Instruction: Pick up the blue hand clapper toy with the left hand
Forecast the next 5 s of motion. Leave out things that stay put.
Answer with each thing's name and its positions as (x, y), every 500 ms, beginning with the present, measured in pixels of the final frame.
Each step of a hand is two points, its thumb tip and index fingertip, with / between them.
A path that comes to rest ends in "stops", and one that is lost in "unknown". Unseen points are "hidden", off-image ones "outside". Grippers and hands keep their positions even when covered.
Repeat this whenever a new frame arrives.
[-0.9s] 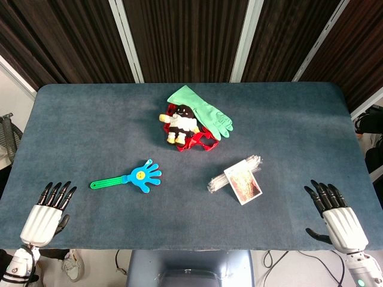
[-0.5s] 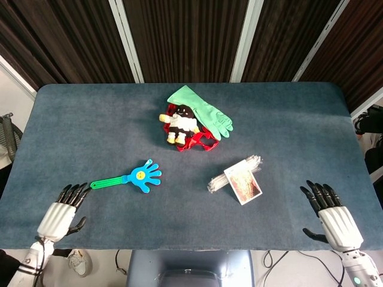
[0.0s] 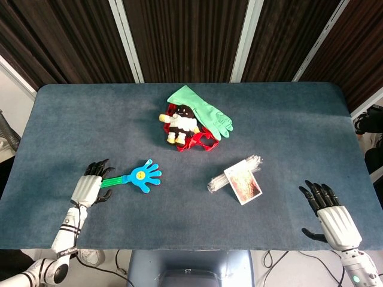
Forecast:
blue hand clapper toy: (132, 178) (132, 178) (132, 178) (131, 177) (131, 176) (133, 176) (133, 171) (135, 167) (123, 146) (140, 181) (136, 164)
left robot hand: (110, 191)/(113, 169) (119, 185)/(121, 172) (121, 184)/(123, 174) (122, 184)/(123, 174) (121, 183)/(122, 173) (122, 182)/(123, 172) (122, 180)/(122, 169) (124, 177)/(125, 166) (115, 163)/(114, 151) (127, 187)/(130, 175) (125, 175)/(127, 163)

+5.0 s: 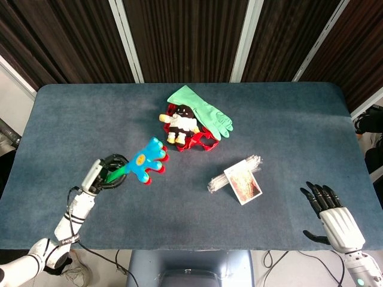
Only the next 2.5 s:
blue hand clapper toy: (136, 164) (135, 168) (136, 173) (135, 177) stops
left robot hand: (125, 175)/(127, 163) (122, 177)/(125, 165) (122, 179)/(125, 167) (121, 181)/(127, 162) (117, 184)/(126, 160) (82, 210)/(91, 184)

